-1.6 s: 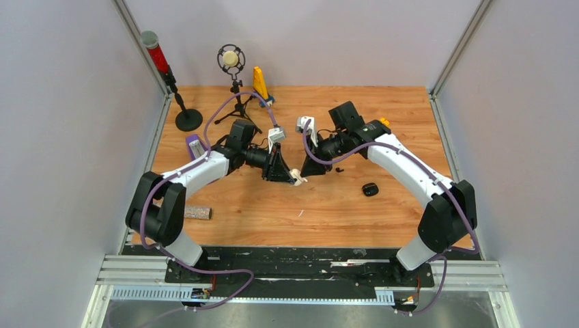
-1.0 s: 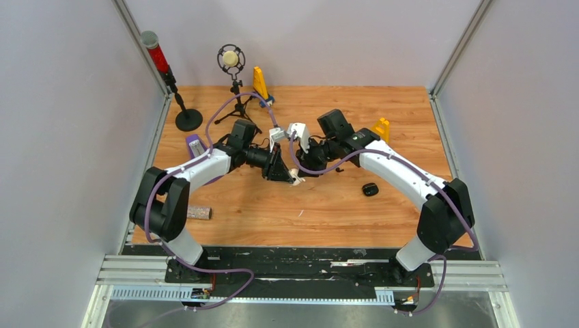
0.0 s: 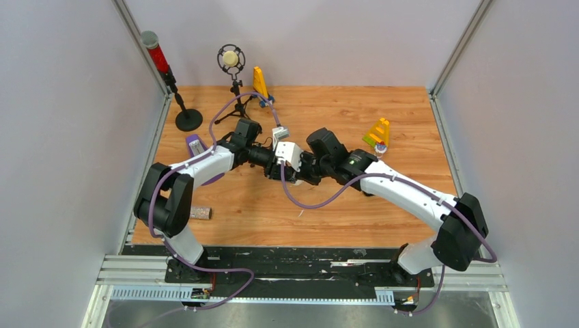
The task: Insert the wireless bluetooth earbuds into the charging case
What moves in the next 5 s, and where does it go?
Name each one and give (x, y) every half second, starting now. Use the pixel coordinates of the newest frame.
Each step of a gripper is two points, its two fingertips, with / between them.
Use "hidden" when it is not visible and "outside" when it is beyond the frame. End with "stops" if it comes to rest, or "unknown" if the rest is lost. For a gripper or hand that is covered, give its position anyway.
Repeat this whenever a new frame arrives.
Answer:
white charging case: (297, 178) (297, 178) (298, 176) (298, 173) (300, 164) (301, 160) (301, 153) stops
white earbud: hidden hidden hidden hidden (310, 144) (302, 145) (298, 145) stops
robot's left gripper: (295, 179)/(296, 181) (293, 177)/(294, 179) (295, 180)/(295, 182) (295, 178)/(296, 181) (299, 163)/(299, 166) (300, 160)/(301, 162) (301, 156)/(302, 159) stops
robot's right gripper: (296, 177)/(297, 173) (299, 178)/(300, 174) (306, 170)/(307, 166) (313, 153)/(315, 149) (305, 137)/(307, 134) (302, 141)/(304, 138) (298, 141)/(300, 139) stops

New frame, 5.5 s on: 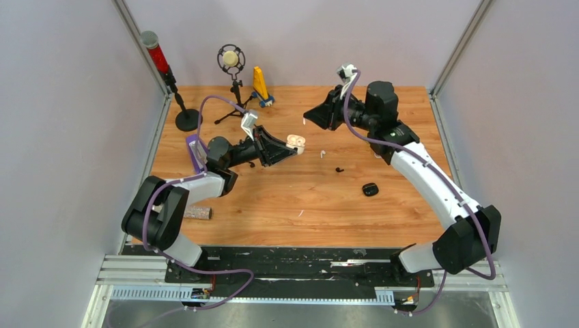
white earbud: (304, 120) (297, 123) (292, 126) (286, 129) (285, 131) (286, 132) (286, 134) (286, 136) (286, 137) (287, 137) (288, 144)
robot's right gripper: (304, 115)/(306, 113) (297, 117)/(300, 117) (289, 119)/(292, 119) (285, 123)/(288, 122) (286, 123)/(289, 123) (288, 125)/(291, 124) (287, 129)/(289, 128) (287, 130)/(290, 129) (287, 132)/(290, 131) (287, 132)/(294, 129) (298, 124)/(307, 111)

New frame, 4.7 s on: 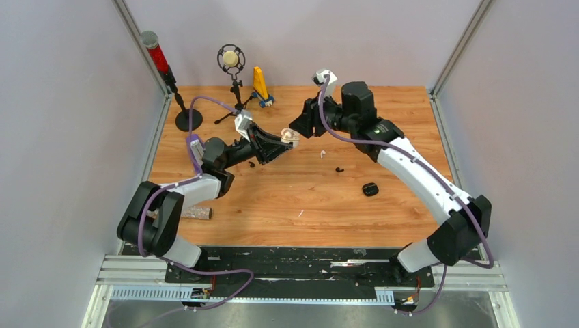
white charging case: (289, 138) (290, 152) (287, 168) (286, 174) (285, 169) (284, 163) (282, 169) (279, 182) (278, 185) (279, 173) (278, 161)
white earbud: (288, 137) (289, 151) (285, 167) (283, 173) (283, 168) (282, 163) (279, 169) (276, 182) (275, 185) (276, 173) (275, 162)
robot's left gripper: (290, 141)/(291, 144) (290, 155)/(290, 160) (287, 171)/(285, 176) (285, 176)/(284, 181) (286, 167)/(286, 172) (283, 163)/(284, 168) (281, 166)/(281, 171) (277, 185)/(275, 191) (276, 188)/(274, 194) (279, 177)/(278, 183) (279, 164)/(280, 169)
robot's right gripper: (290, 125)/(297, 120) (300, 140)/(308, 123) (289, 162)/(295, 143) (288, 169)/(292, 150) (279, 150)/(283, 140) (280, 158)/(283, 154) (280, 159)/(284, 155) (294, 169)/(296, 154) (293, 180)/(294, 166) (283, 178)/(285, 166) (276, 167)/(283, 160)

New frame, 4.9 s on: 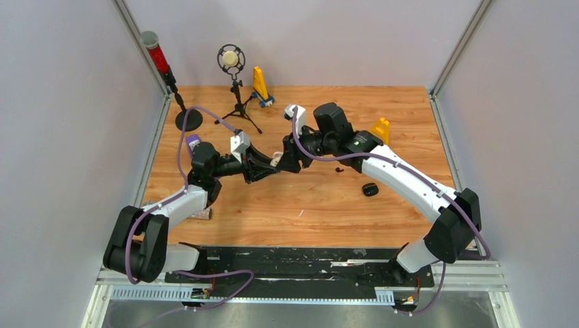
robot's right gripper: (276, 167)/(282, 160) (275, 160)/(280, 156) (275, 160)/(278, 157) (275, 160)/(277, 158) (277, 156)/(279, 153) (298, 145)/(300, 143) (293, 156)/(295, 154) (289, 158)/(291, 156) stops

